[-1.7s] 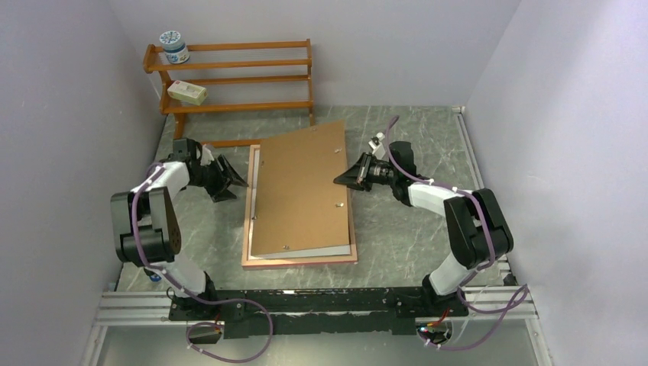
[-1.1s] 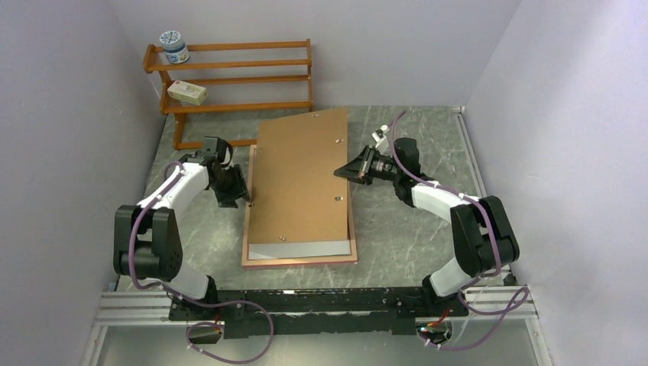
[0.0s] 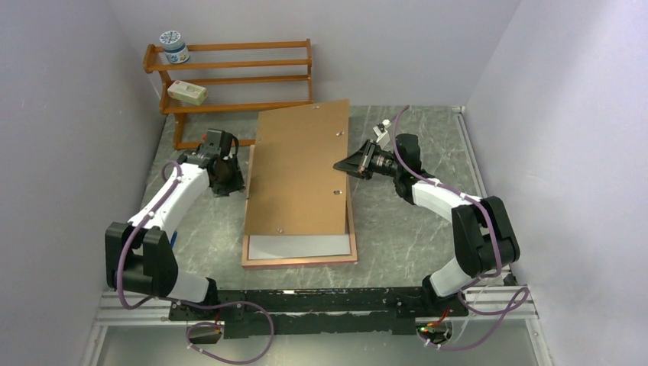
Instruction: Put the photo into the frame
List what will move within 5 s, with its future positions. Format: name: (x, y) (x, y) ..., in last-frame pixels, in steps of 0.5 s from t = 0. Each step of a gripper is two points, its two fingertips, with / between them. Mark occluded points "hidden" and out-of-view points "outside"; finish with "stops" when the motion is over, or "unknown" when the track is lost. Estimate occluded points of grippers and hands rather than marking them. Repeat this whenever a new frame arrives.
brown backing board: (300, 168) (300, 169) (300, 171) (299, 173) (299, 185) (298, 190) (298, 192) (298, 194) (299, 197) stops
robot's left gripper: (229, 194)/(241, 190) (237, 198)/(248, 195) (240, 208)/(250, 205) (241, 209)/(250, 208) (230, 205)/(234, 203) (233, 206)/(241, 202) (243, 205)/(247, 203) (246, 204)/(249, 202) (245, 204)/(249, 202) (239, 205)/(252, 197) (238, 205)/(253, 196)
robot's right gripper: (335, 165)/(335, 166) (335, 165)/(335, 165) (335, 166)/(335, 166) (333, 168)/(333, 168) (333, 176)/(333, 177) (331, 182)/(331, 182) (332, 185)/(332, 185) (332, 184)/(332, 184) (331, 190)/(336, 195) (329, 185)/(344, 195) (321, 195)/(340, 202)

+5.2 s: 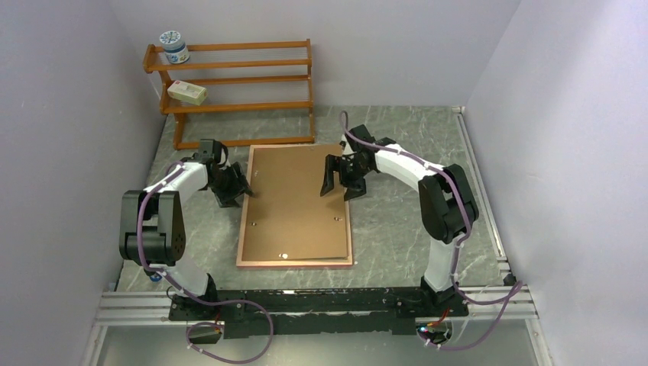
robot's left gripper: (239, 205)/(254, 196) (238, 204)/(255, 194) (247, 209)/(255, 205) stops
robot's right gripper: (321, 195)/(343, 199) (325, 196)/(352, 194) (335, 211)/(359, 212) (342, 221)/(361, 219) (345, 223)/(362, 220) (348, 220)/(359, 219) (351, 219)/(359, 219) (349, 217)/(363, 218) stops

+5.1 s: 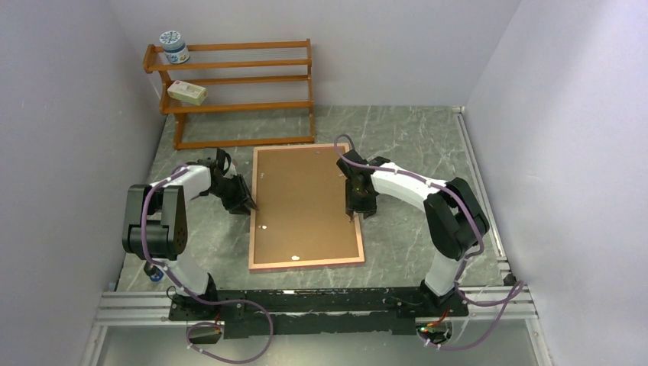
robot's right gripper: (353, 216)/(364, 216) (352, 219)/(364, 220) (351, 220)/(360, 220) (353, 220)/(359, 221) (351, 215)/(362, 216) (319, 206)/(328, 207) (276, 212)/(278, 212) (260, 228)/(261, 228) (258, 230)/(259, 230) (256, 229)/(258, 229) (279, 208)/(285, 208)

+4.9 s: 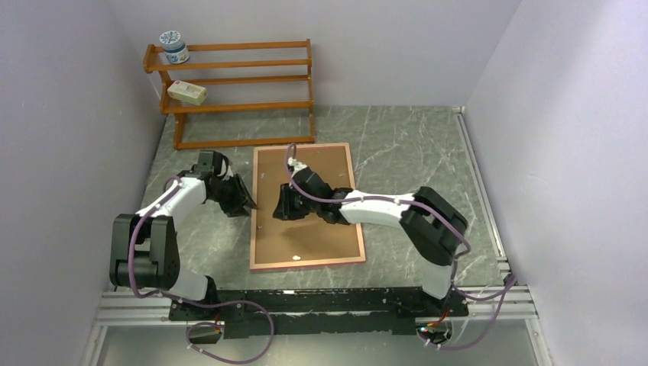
brown backing board: (305, 202) (305, 202) (310, 202) (318, 206) stops
wooden picture frame: (305, 203) (305, 203) (310, 203) (318, 207) stops
robot's left gripper: (249, 213)/(257, 208) (252, 202)/(258, 198) (258, 204)/(260, 203) (265, 221)/(273, 217) (261, 203)/(267, 197) (264, 199)/(267, 196) stops
robot's right gripper: (274, 214)/(279, 214) (315, 201)/(321, 201) (314, 194)/(320, 194) (296, 195)/(303, 195) (278, 184)/(284, 185) (276, 183)/(280, 184) (272, 186)/(277, 187) (271, 186)/(275, 187) stops

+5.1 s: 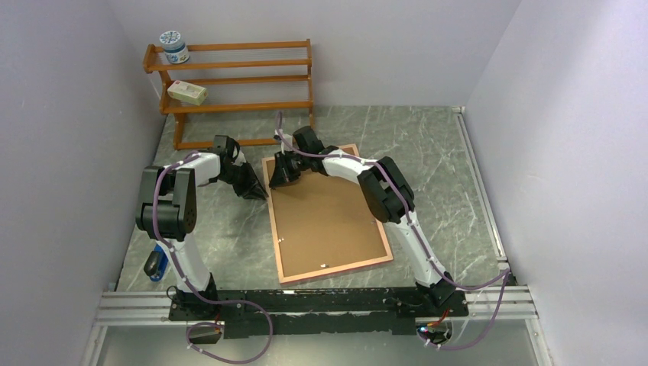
robot's right gripper: (270, 188)/(271, 188) (271, 189)/(272, 189) (289, 174)/(292, 174) (344, 163)/(366, 166) (353, 177)/(374, 181) (355, 177)/(370, 179) (362, 178)/(369, 179) (362, 178)/(370, 178) (359, 177)/(367, 176) (362, 174)/(363, 174) (354, 176)/(362, 174)

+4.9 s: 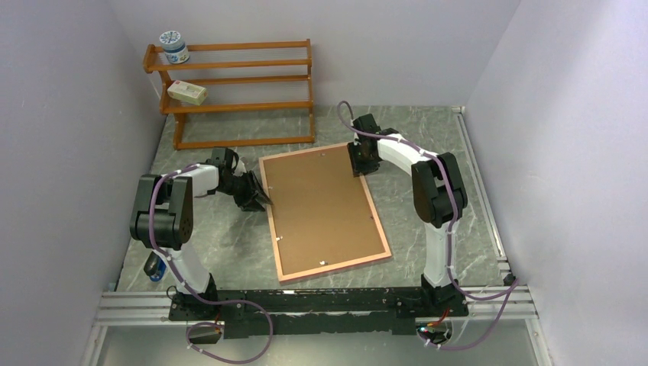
robot's left gripper: (264, 209)/(272, 203) (264, 209)/(271, 203) (264, 209)/(271, 203) (259, 208)/(271, 198) (256, 191)/(268, 183) (262, 186)/(266, 183) (263, 186)/(267, 183) (263, 186)/(267, 183) (263, 186)/(267, 183) (262, 186)/(268, 182) (254, 180)/(266, 172)
robot's right gripper: (354, 175)/(362, 174) (354, 173)/(362, 171) (355, 172)/(361, 171) (353, 160)/(369, 159) (325, 153)/(335, 159) (316, 152)/(325, 159) (314, 149)/(321, 154) (312, 147)/(318, 151) (311, 146)/(315, 149) (311, 144)/(319, 151) (349, 159)/(361, 167)

